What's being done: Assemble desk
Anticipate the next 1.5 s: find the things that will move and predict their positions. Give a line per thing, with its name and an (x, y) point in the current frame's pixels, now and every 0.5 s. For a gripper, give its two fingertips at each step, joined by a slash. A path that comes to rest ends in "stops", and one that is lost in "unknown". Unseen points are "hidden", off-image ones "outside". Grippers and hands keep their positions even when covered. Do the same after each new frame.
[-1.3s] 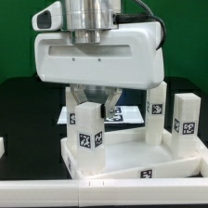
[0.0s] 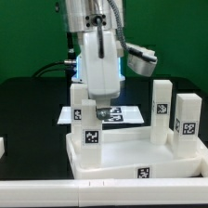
white desk tabletop: (132, 154) (136, 157) (133, 158) (131, 159)
white desk leg: (92, 134) (86, 133) (82, 132) (78, 131)
white desk leg: (80, 116) (89, 115) stops
white desk leg: (161, 112) (176, 116) (176, 118) (177, 120)
white desk leg: (187, 126) (192, 134) (187, 136) (183, 137)
gripper: (100, 111)/(102, 117) (103, 111)/(96, 116) (106, 117)/(94, 122) (129, 87)/(103, 96)

